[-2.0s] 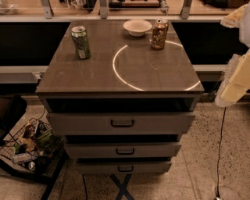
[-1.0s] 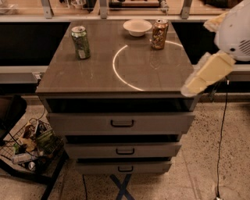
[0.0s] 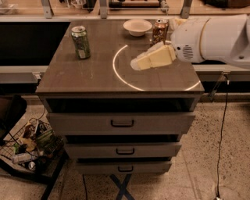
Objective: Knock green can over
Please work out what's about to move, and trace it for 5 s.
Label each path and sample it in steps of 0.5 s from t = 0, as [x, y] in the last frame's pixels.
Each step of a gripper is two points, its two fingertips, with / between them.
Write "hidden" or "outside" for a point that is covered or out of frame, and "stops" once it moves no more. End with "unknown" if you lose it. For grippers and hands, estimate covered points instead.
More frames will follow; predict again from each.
green can: [81, 43] [81, 43] [81, 43] [81, 43] [81, 43] [81, 43] [81, 43] [81, 43] [80, 43] [72, 44] [69, 45]
robot gripper: [132, 65]/[171, 20] [131, 58]/[173, 14] [123, 54]/[167, 10] [101, 48]/[143, 8] [87, 40]/[126, 3] [78, 38]/[113, 4] [70, 37]/[102, 6] [63, 42]/[94, 14] [56, 49]/[86, 24] [58, 48]/[72, 34] [60, 47]/[68, 38]

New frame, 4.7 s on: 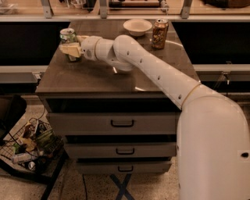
green can: [70, 45] [69, 45] [68, 45] [67, 43] [68, 36] [72, 30] [74, 29] [76, 33] [79, 43] [79, 51] [79, 57]
robot gripper: [60, 47]/[69, 37] [59, 47]/[68, 38] [58, 47]/[66, 38] [57, 46]/[65, 36] [58, 40]/[64, 30] [62, 38]/[69, 28] [66, 38]/[72, 29] [70, 43]/[75, 33] [73, 54]/[78, 42] [74, 62]/[78, 50] [74, 67]/[78, 55]

